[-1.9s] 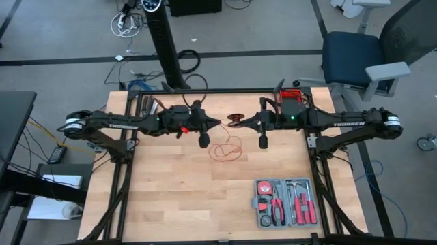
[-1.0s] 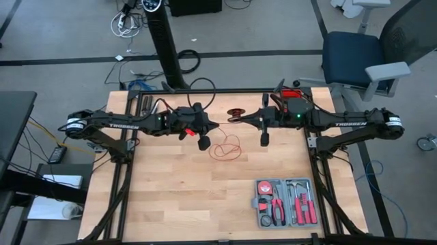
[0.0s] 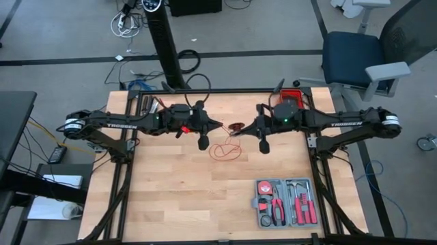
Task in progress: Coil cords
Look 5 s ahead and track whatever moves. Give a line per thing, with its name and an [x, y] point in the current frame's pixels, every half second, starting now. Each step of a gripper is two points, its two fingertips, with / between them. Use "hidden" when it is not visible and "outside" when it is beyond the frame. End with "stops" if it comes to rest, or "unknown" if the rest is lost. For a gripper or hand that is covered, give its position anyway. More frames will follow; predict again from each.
red wire spool: [236, 129] [226, 139] [218, 146] [221, 142] [234, 133] [236, 131] [234, 132] stops
robot's left gripper: [222, 125]/[222, 125] [225, 123]/[225, 123] [230, 135]/[230, 135] [229, 135]/[228, 140] [225, 135]/[225, 141] [227, 129]/[228, 135] [228, 126]/[229, 131] [226, 128]/[226, 128] [226, 130]/[226, 130] [228, 129]/[228, 129] [227, 125]/[227, 126]
robot's right gripper: [241, 131]/[241, 131] [232, 142]/[232, 142] [223, 147]/[223, 147] [227, 141]/[227, 141] [240, 134]/[240, 133] [242, 134]/[242, 134] [239, 137]/[239, 136] [242, 134]/[242, 130] [243, 131]/[243, 128] [238, 129]/[238, 126] [234, 127]/[234, 127]

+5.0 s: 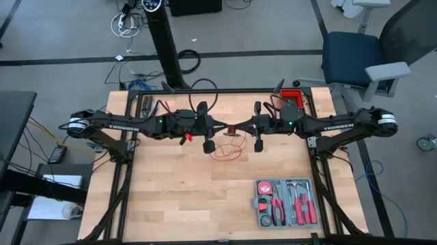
red wire spool: [231, 130] [239, 122] [236, 120] [235, 121] [237, 121] [240, 121] [242, 127] [242, 129] [238, 125] [231, 116] [229, 113]
robot's left gripper: [227, 124]/[227, 126] [229, 123]/[231, 131] [241, 124]/[243, 131] [244, 129]/[245, 136] [241, 134]/[241, 134] [225, 134]/[225, 134] [219, 132]/[219, 132] [218, 127]/[218, 127] [224, 128]/[224, 128] [231, 127]/[231, 127] [237, 126]/[237, 126]
robot's right gripper: [235, 127]/[235, 126] [244, 119]/[244, 119] [242, 116]/[242, 116] [241, 115]/[241, 115] [242, 117]/[242, 117] [245, 117]/[245, 117] [246, 122]/[246, 122] [245, 128]/[245, 128] [240, 124]/[240, 124] [235, 112]/[235, 112] [232, 108]/[232, 108]

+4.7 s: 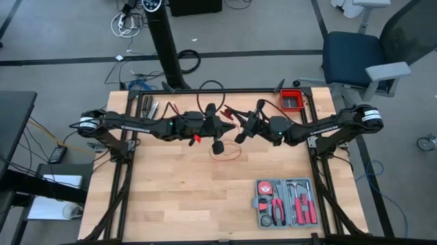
red wire spool: [228, 112] [230, 114] [232, 116] [233, 120] [235, 122] [242, 119] [246, 115] [243, 112] [239, 119] [237, 130] [235, 132]
robot's left gripper: [235, 127]/[235, 127] [236, 124]/[236, 124] [231, 122]/[231, 122] [219, 113]/[221, 116] [219, 117]/[221, 120] [214, 112]/[216, 115] [222, 121]/[223, 124] [228, 127]/[228, 133] stops
robot's right gripper: [232, 110]/[232, 110] [235, 108]/[235, 108] [238, 116]/[238, 116] [239, 119]/[239, 119] [239, 119]/[239, 119] [247, 117]/[247, 117] [254, 114]/[254, 114] [250, 108]/[250, 107] [246, 115]/[246, 115] [240, 128]/[240, 128] [238, 128]/[238, 128]

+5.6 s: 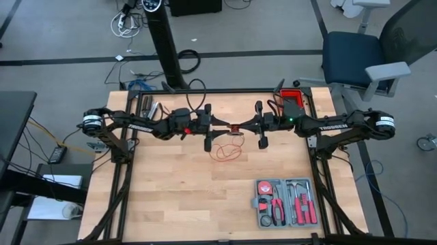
red wire spool: [235, 129] [234, 125] [233, 121] [233, 115] [233, 114] [235, 122] [235, 127] [234, 132] [236, 132] [237, 120] [237, 114]
robot's left gripper: [230, 125]/[230, 131] [231, 129]/[231, 129] [231, 127]/[231, 127] [228, 114]/[228, 114] [227, 111]/[227, 111] [230, 119]/[230, 119] [231, 129]/[231, 129] [231, 129]/[231, 129] [231, 124]/[231, 128] [231, 127]/[231, 133] [231, 130]/[231, 136]
robot's right gripper: [239, 126]/[239, 126] [236, 127]/[236, 126] [246, 119]/[246, 114] [246, 124]/[247, 120] [246, 128]/[247, 125] [244, 129]/[244, 125] [244, 127]/[245, 123] [233, 129]/[233, 127] [234, 128]/[234, 128] [242, 112]/[242, 112] [239, 105]/[239, 105]

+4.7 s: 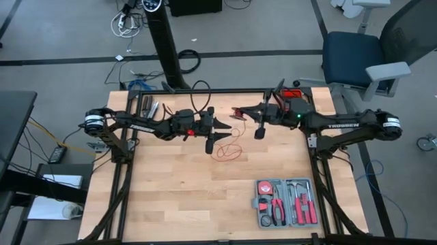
red wire spool: [238, 114] [237, 114] [235, 115] [236, 119] [237, 122] [236, 120] [229, 112] [229, 114] [230, 118] [232, 122] [234, 126]
robot's left gripper: [231, 128]/[231, 135] [231, 130]/[231, 137] [230, 128]/[230, 128] [217, 119]/[217, 119] [209, 115]/[209, 115] [217, 116]/[217, 116] [226, 121]/[226, 121] [231, 126]/[231, 126] [230, 125]/[230, 125] stops
robot's right gripper: [240, 109]/[240, 109] [240, 103]/[240, 103] [240, 104]/[240, 104] [237, 113]/[237, 113] [238, 119]/[238, 119] [237, 115]/[237, 115] [232, 107]/[232, 107] [223, 108]/[223, 107] [225, 110]/[225, 110] [233, 118]/[233, 118] [236, 120]/[236, 120]

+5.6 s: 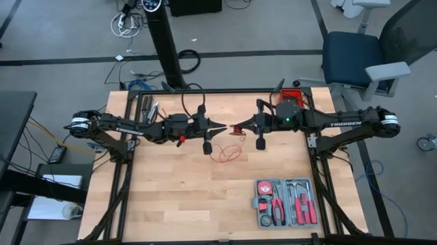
red wire spool: [237, 130] [230, 133] [228, 135] [229, 131] [229, 119] [230, 110] [232, 111] [233, 115] stops
robot's left gripper: [226, 126]/[227, 129] [227, 127]/[227, 129] [227, 130]/[227, 130] [226, 129]/[226, 129] [230, 119]/[230, 119] [226, 104]/[226, 104] [227, 105]/[227, 105] [229, 110]/[229, 110] [229, 113]/[229, 113] stops
robot's right gripper: [238, 126]/[238, 126] [231, 128]/[231, 128] [228, 130]/[228, 130] [237, 126]/[237, 122] [238, 136]/[238, 133] [239, 138]/[239, 134] [237, 142]/[236, 136] [232, 139]/[231, 136] [229, 141]/[229, 140] [237, 147]/[237, 146] [243, 144]/[244, 141]

